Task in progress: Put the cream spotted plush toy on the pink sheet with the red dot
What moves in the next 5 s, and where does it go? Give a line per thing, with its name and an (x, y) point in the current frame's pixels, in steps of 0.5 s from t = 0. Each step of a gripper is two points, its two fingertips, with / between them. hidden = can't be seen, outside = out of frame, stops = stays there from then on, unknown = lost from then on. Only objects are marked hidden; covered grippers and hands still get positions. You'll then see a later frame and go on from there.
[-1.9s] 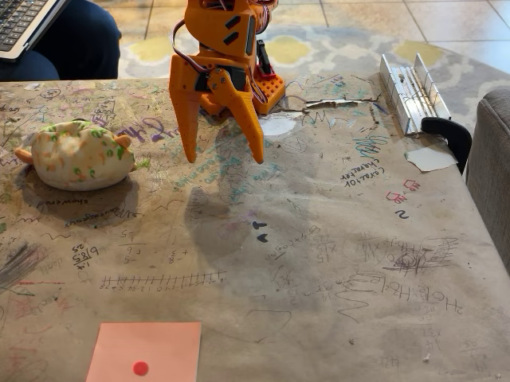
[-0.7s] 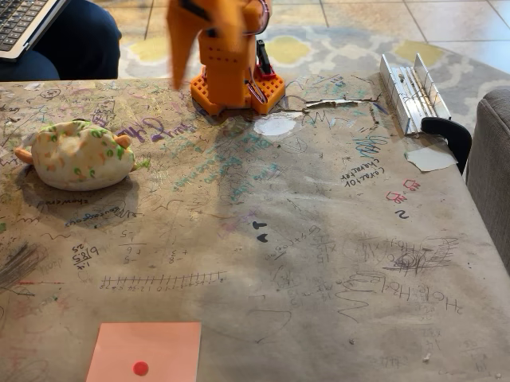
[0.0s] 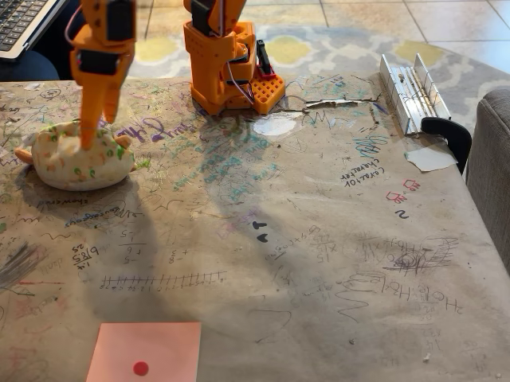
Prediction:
cream spotted plush toy: (80, 156) (80, 158) (80, 152) (150, 95) (191, 115) (182, 208) (178, 263) (178, 263) (174, 260) (163, 253) (163, 195)
gripper: (115, 109)/(93, 146) (75, 144)/(56, 184) (83, 148)/(79, 166) (120, 134)/(120, 135) outside (187, 20)/(191, 13) (154, 152)/(177, 174) (168, 218)/(192, 251) (164, 239)/(202, 265) (158, 246)/(198, 273) (172, 194)/(173, 195)

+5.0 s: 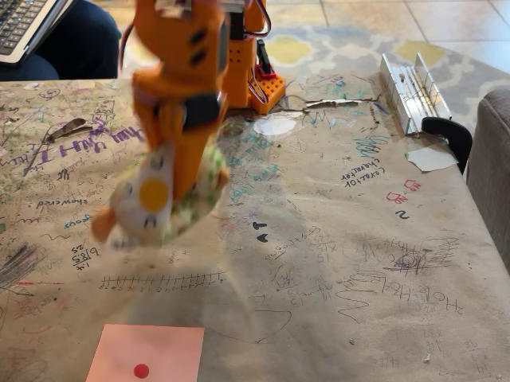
cream spotted plush toy: (163, 195) (206, 2) (159, 242) (185, 282) (186, 283) (186, 283) (186, 283) (183, 278) (176, 267) (185, 223) (237, 97)
pink sheet with red dot: (147, 357) (147, 357) (147, 357) (131, 366) stops
gripper: (172, 194)/(173, 195) outside (173, 199)/(179, 219) (115, 280)/(127, 328) (149, 286)/(172, 330) (136, 254)/(152, 301) (162, 178)/(178, 217) (158, 221)/(180, 265) (170, 243)/(194, 284) (171, 220)/(172, 222) (246, 24)/(248, 22)

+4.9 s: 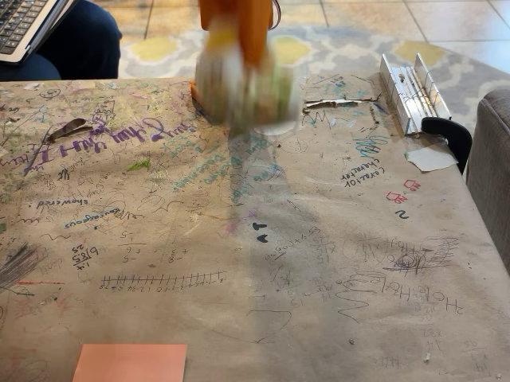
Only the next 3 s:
cream spotted plush toy: (246, 81) (198, 162) (149, 244) (112, 309) (114, 310) (104, 280) (69, 175)
gripper: (241, 104)/(243, 104) outside (154, 201)/(172, 248) (103, 268)/(111, 314) (111, 291)/(120, 305) (115, 286)/(115, 288) (65, 115)/(65, 114)

